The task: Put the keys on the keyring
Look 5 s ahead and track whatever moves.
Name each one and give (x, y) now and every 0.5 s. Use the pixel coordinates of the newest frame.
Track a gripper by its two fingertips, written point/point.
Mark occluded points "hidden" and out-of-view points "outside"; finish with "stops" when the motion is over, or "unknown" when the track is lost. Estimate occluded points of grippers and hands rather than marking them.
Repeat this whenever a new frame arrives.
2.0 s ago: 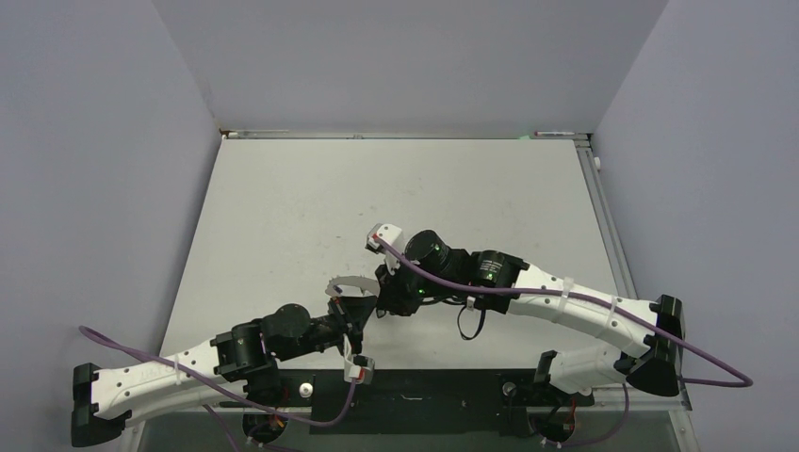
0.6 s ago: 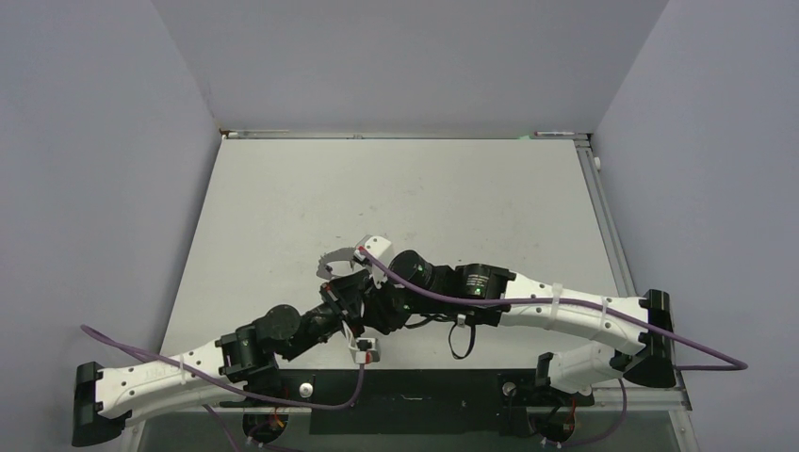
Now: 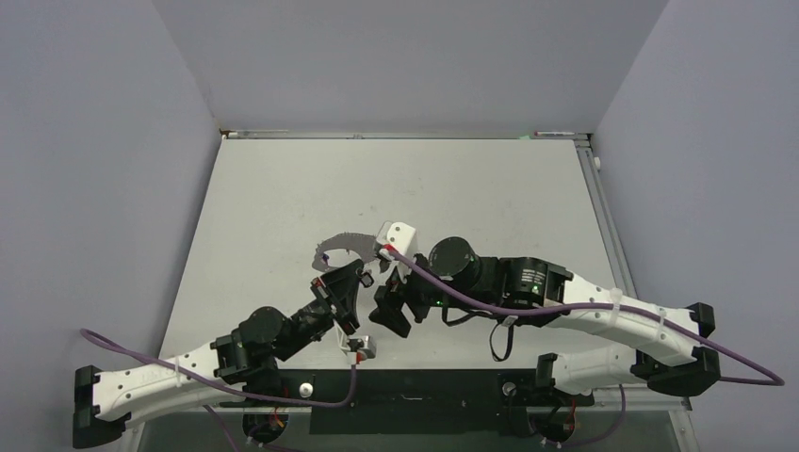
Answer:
metal keyring plate with keys: (346, 252) (347, 252) (354, 263) (360, 275) (362, 278) (362, 279) (362, 280) (362, 281) (362, 282) (365, 283) (374, 286)
robot's left gripper: (361, 261)/(362, 263) (357, 262)/(358, 264) (361, 274)/(362, 276) (366, 285)/(367, 288) (367, 288)/(368, 291) (369, 290)/(369, 292) (369, 291)/(370, 293) (369, 292)/(370, 294) (368, 291)/(369, 294) (366, 290)/(368, 295) (368, 293)/(371, 303)
robot's right gripper: (370, 315)/(385, 283) (403, 296)/(412, 263) (384, 295)/(384, 273) (370, 300)/(367, 282) (373, 300)/(370, 285) (370, 301)/(367, 288) (368, 300)/(365, 290) (368, 300)/(366, 293) (367, 296)/(366, 292) (367, 294)/(365, 290) (379, 289)/(377, 285)

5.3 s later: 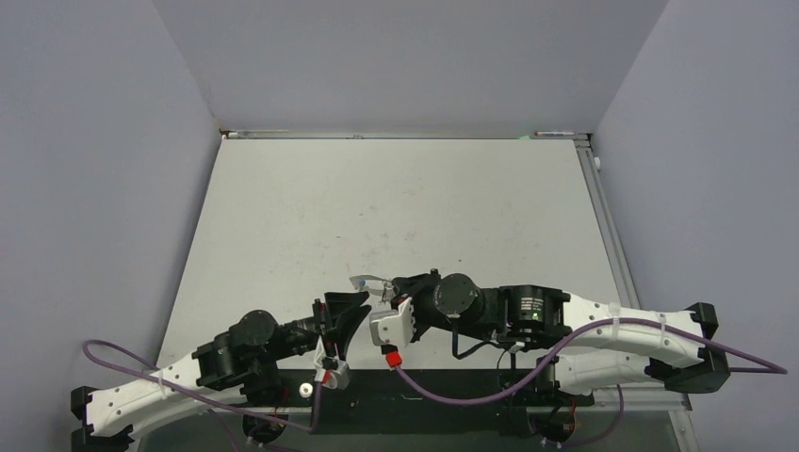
metal keyring plate with keys: (378, 287) (393, 293) (395, 295) (389, 266) (380, 266) (378, 266) (382, 266) (389, 266) (393, 274) (389, 297) (387, 317)
robot's left gripper: (369, 295)/(371, 306) (374, 279)/(379, 294) (385, 273)/(388, 285) (380, 258)/(384, 269) (385, 257)/(392, 273) (388, 260)/(391, 267) (386, 259)/(387, 262) (389, 260)/(391, 263) (374, 257)/(382, 281) (375, 276)/(379, 303) (385, 286)/(386, 311)
robot's right gripper: (392, 285)/(391, 281) (402, 287)/(402, 283) (404, 279)/(404, 275) (405, 262)/(406, 258) (395, 264)/(397, 260) (393, 265)/(394, 261) (395, 264)/(397, 260) (399, 262)/(401, 258) (410, 265)/(412, 261) (404, 290)/(406, 285) (396, 309)/(397, 304)

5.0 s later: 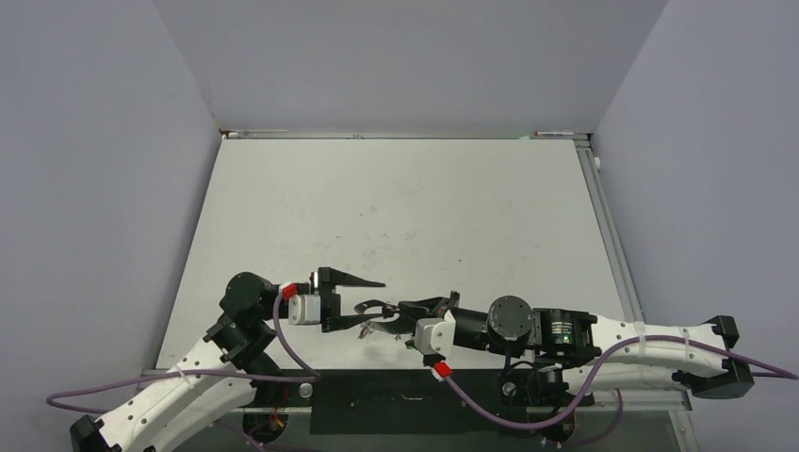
robot's left gripper: (385, 285)/(385, 311) (394, 297)/(392, 319) (396, 310)/(396, 315) (396, 305)/(396, 309) (398, 304)/(398, 308) (400, 314)/(400, 317) (400, 315)/(400, 319) (400, 315)/(400, 319) (400, 315)/(399, 319) (388, 276)/(392, 305) (386, 283)/(387, 311)

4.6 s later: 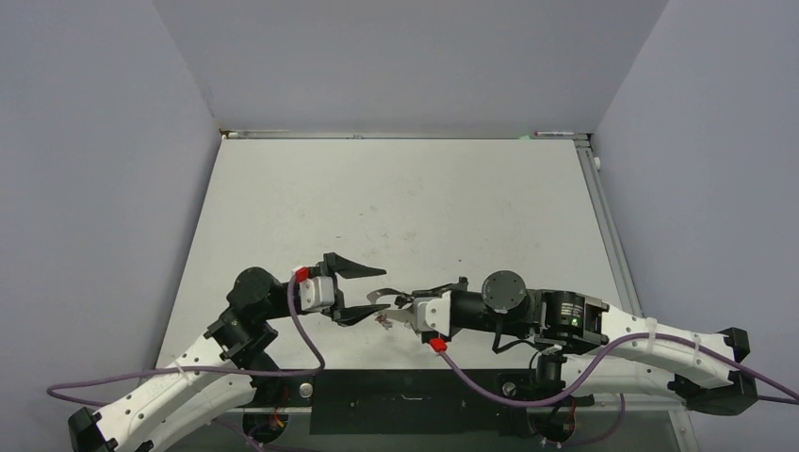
metal keyring plate with keys: (395, 306) (380, 306) (389, 306) (400, 304) (394, 316) (394, 307) (392, 314) (389, 321) (382, 309) (382, 300) (387, 300)
robot's left gripper: (386, 272)/(390, 302) (388, 285)/(387, 313) (389, 292)/(388, 312) (390, 290)/(390, 303) (392, 283)/(392, 306) (384, 284)/(385, 307) (387, 287)/(387, 310) stops
robot's right gripper: (411, 298)/(411, 293) (400, 297)/(402, 292) (406, 291)/(407, 286) (394, 296)/(395, 291) (389, 299)/(390, 294) (395, 297)/(396, 292) (383, 310)/(383, 305) (377, 299)/(377, 293) (379, 288)/(379, 283) stops

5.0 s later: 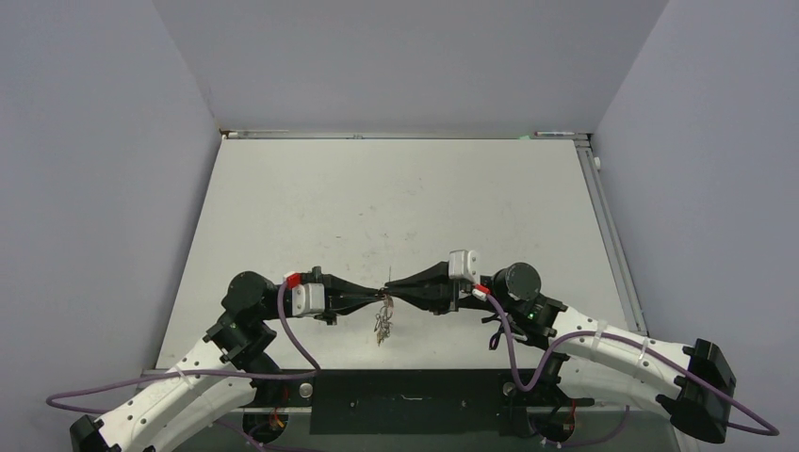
metal keyring plate with keys: (387, 300) (389, 300) (390, 301) (391, 303) (390, 304) (395, 306) (395, 316) (384, 320) (389, 323) (392, 328) (386, 330)
robot's right gripper: (384, 289)/(385, 284) (385, 287)/(385, 282) (389, 294)/(399, 259) (386, 303)/(399, 270) (391, 306)/(397, 280) (380, 301)/(380, 262) (388, 303)/(383, 264) (393, 280)/(399, 240) (387, 291)/(388, 256) (390, 295)/(387, 260) (384, 328)/(379, 304)

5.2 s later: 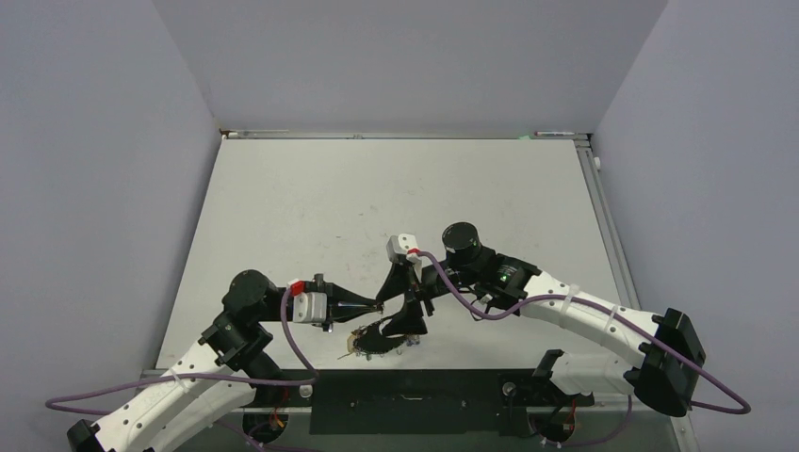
metal keyring plate with keys: (385, 333) (393, 324) (405, 320) (419, 331) (422, 334) (421, 325) (422, 319) (424, 314) (426, 301) (408, 284) (375, 295)
robot's left gripper: (383, 303)/(383, 306) (382, 299)/(382, 303) (367, 281)/(369, 320) (389, 298)/(387, 322) (400, 316)/(399, 319) (398, 306)/(397, 310) (394, 299)/(394, 303) (393, 296)/(393, 299) (351, 237)/(371, 278) (294, 210)/(332, 232) (269, 208)/(316, 225)
robot's right gripper: (383, 333)/(376, 300) (376, 324)/(375, 320) (389, 311)/(389, 307) (404, 325)/(404, 321) (407, 326)/(407, 322) (411, 310)/(424, 269) (419, 316)/(426, 290) (425, 314)/(427, 308) (417, 287)/(420, 283) (411, 279)/(413, 276) (381, 298)/(383, 295)

